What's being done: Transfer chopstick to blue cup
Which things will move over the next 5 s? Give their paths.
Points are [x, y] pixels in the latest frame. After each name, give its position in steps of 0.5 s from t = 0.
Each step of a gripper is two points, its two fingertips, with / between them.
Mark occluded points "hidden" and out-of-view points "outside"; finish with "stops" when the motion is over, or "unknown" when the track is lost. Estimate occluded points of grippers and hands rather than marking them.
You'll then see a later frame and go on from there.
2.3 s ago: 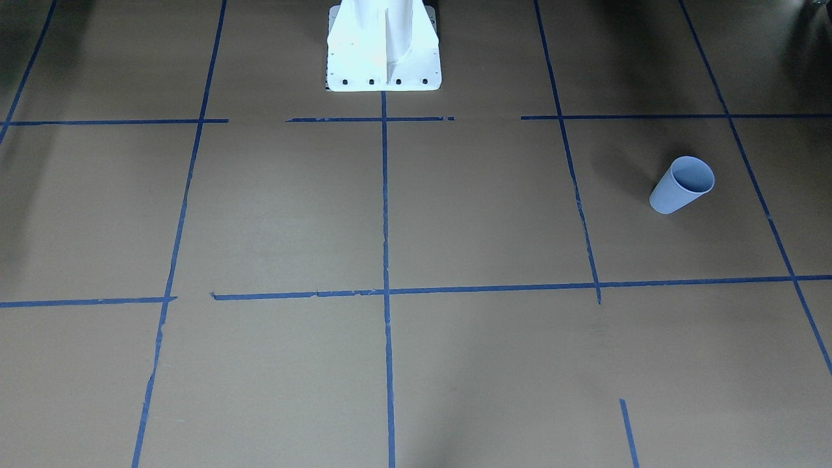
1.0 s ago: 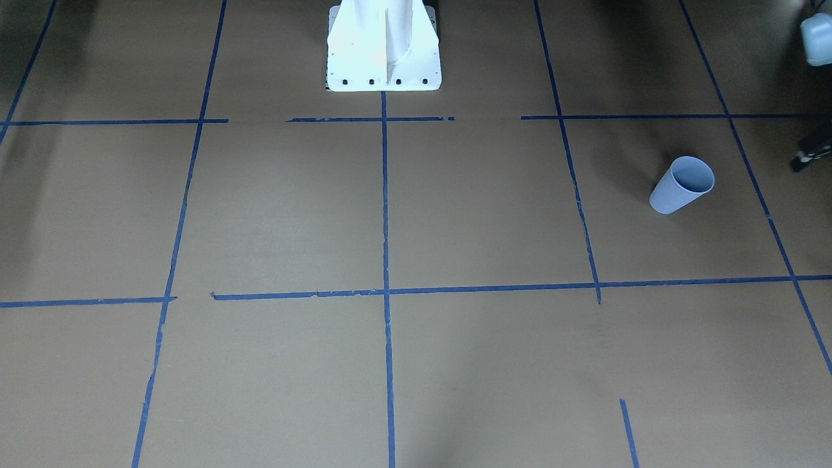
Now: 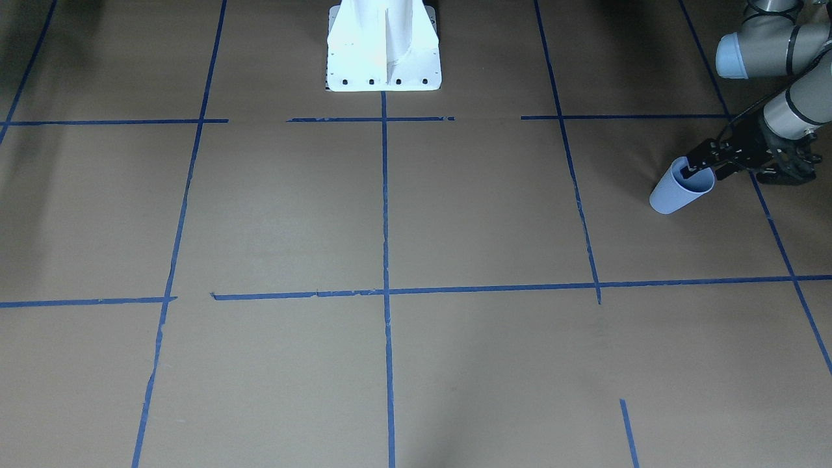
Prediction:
blue cup: [681, 185] [648, 171] [616, 158] [515, 168] [394, 185] [391, 189] [389, 193] stops
robot's left gripper: [715, 178]/[683, 176] [698, 180]/[691, 180] [655, 162]/[653, 162] [504, 149]/[501, 149] [414, 183]/[412, 183] [405, 192]/[401, 193] [432, 191]/[388, 193] [457, 176]/[405, 176] [526, 163]/[472, 162] [574, 151]/[518, 147] [578, 147]/[521, 143]

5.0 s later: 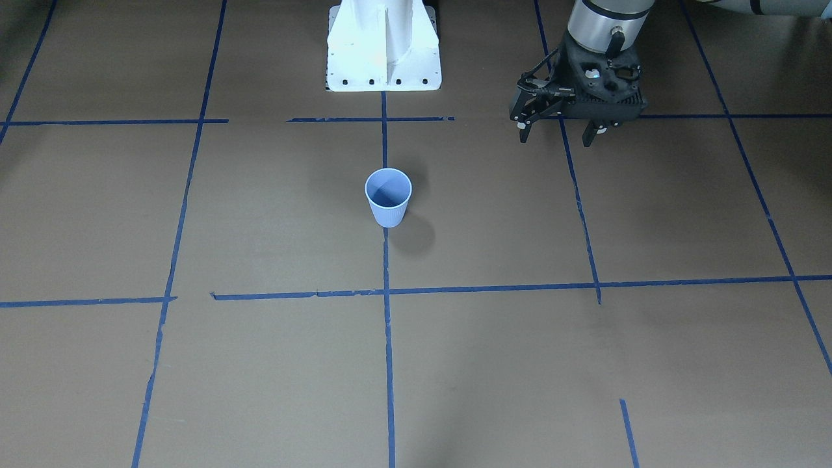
pink chopstick: hidden hidden hidden hidden hidden hidden hidden hidden hidden [203, 153] [246, 157]
robot's left gripper: [578, 147]/[521, 144] [579, 145]/[522, 141] [580, 145]/[522, 141] [580, 145]/[522, 141] [579, 142]/[522, 138] [582, 138]/[524, 133] [586, 135]/[529, 131] [632, 146]/[572, 141] [725, 157]/[660, 148] [805, 158]/[734, 146] outside/[806, 162]
robot's right gripper: outside outside outside outside outside outside outside outside outside [121, 183]/[114, 182] [282, 165]/[276, 165]

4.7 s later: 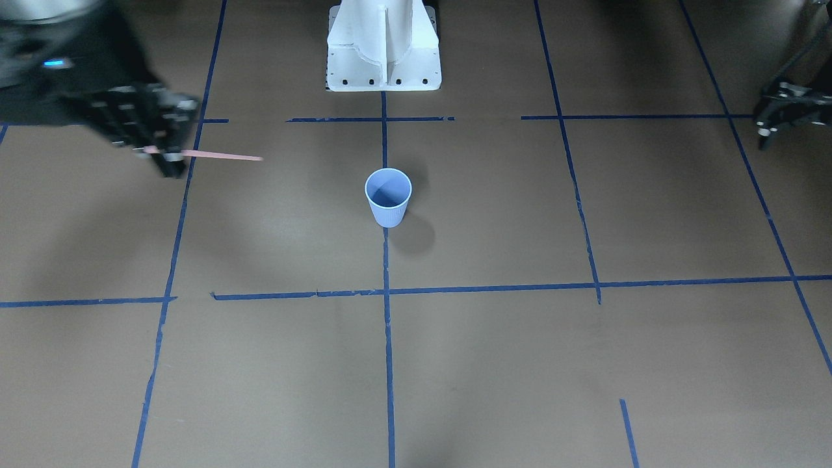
pink chopstick: [203, 153] [269, 159] [336, 165] [391, 173] [388, 190] [385, 206] stops
robot's left gripper: outside/[761, 151] outside/[819, 164] outside/[828, 165] outside/[828, 166] outside/[829, 166] outside outside outside outside outside outside
robot's right gripper: [189, 177]/[183, 177] [319, 162]/[313, 161] [377, 181]/[371, 181] [393, 180]/[386, 180] [405, 173]/[362, 173] [258, 148]/[193, 152] [66, 147]/outside outside outside outside outside

